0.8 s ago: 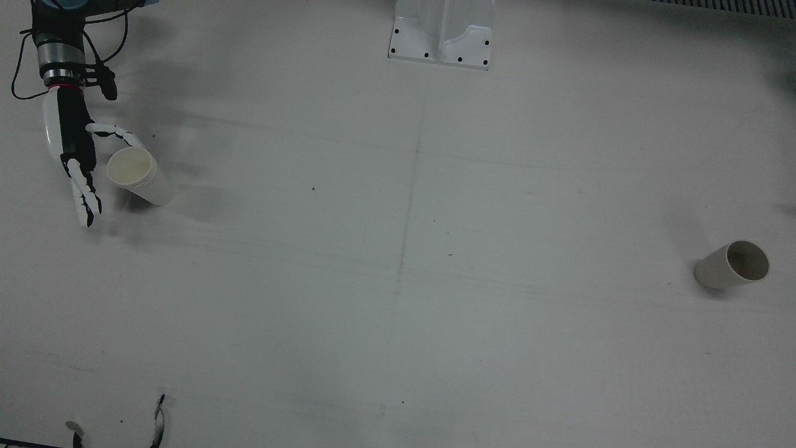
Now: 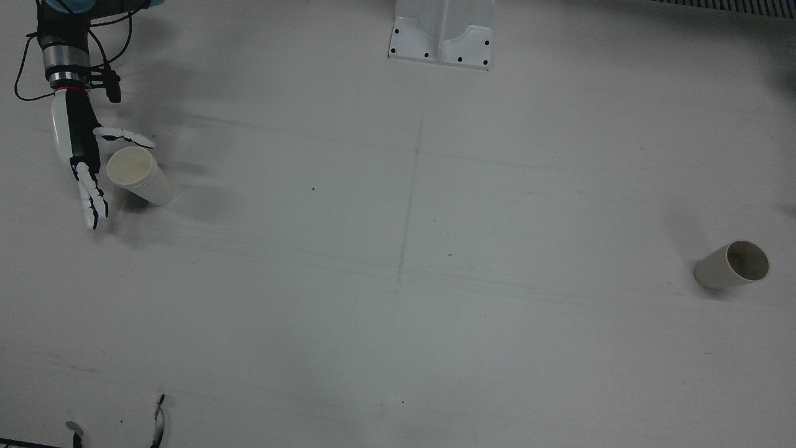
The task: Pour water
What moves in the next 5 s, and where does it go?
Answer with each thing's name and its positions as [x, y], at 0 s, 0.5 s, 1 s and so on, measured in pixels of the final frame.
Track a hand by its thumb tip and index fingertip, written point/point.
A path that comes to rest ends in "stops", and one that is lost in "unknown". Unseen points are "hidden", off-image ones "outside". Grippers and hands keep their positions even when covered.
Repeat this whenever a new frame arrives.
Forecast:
white paper cup: [138, 175] [140, 163] [142, 150] [142, 138] [128, 130] [115, 122] [106, 117] [101, 114] [96, 111] [92, 111] [84, 108]
left robot hand: [154, 146]/[106, 217] [158, 147]/[122, 203] [162, 149]/[138, 190] [164, 149]/[149, 178] [159, 143]/[141, 172] [154, 137]/[133, 165] [148, 132]/[127, 161] [142, 129]/[123, 158] [135, 126]/[119, 154] [132, 126]/[116, 154] [125, 125]/[108, 154]
right robot hand: outside outside outside outside outside [750, 207]/[767, 319] [746, 208]/[763, 319] [738, 210]/[755, 321] [731, 213]/[747, 322] [721, 210]/[732, 307] [714, 211]/[716, 269]

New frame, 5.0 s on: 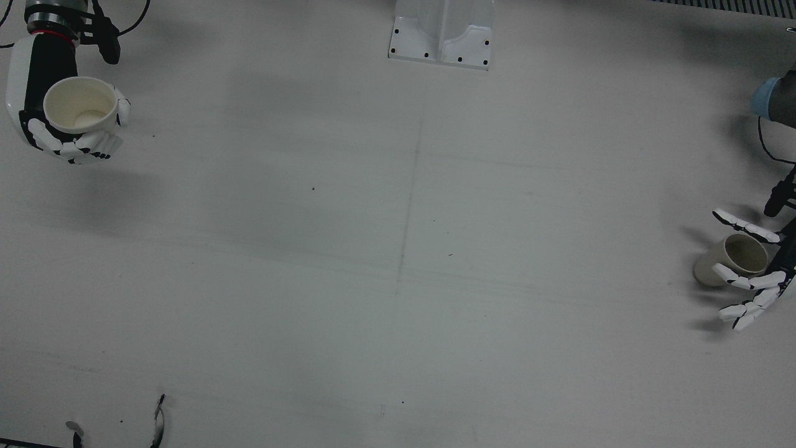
white paper cup: [83, 108] [68, 105] [58, 103] hidden hidden hidden hidden [259, 71] [192, 60] [124, 49] [57, 38]
greyish paper cup: [730, 260] [727, 259] [704, 252] [647, 238] [589, 223] [509, 188] [452, 157] [414, 130] [446, 145] [479, 161] [513, 177]
left robot hand: [124, 124]/[107, 154] [111, 122]/[93, 152] [102, 121]/[85, 151] outside outside outside outside [284, 82]/[298, 129] [224, 81]/[220, 117] [164, 80]/[140, 105] [103, 78]/[60, 93]
right robot hand: [714, 212]/[715, 266] [708, 227]/[712, 266] [683, 231]/[688, 261] [626, 216]/[625, 245] [568, 201]/[563, 230] [490, 166]/[478, 196] [438, 133]/[418, 163] [406, 104]/[379, 135] [433, 119]/[411, 150] [462, 136]/[444, 166] [491, 152]/[478, 182]

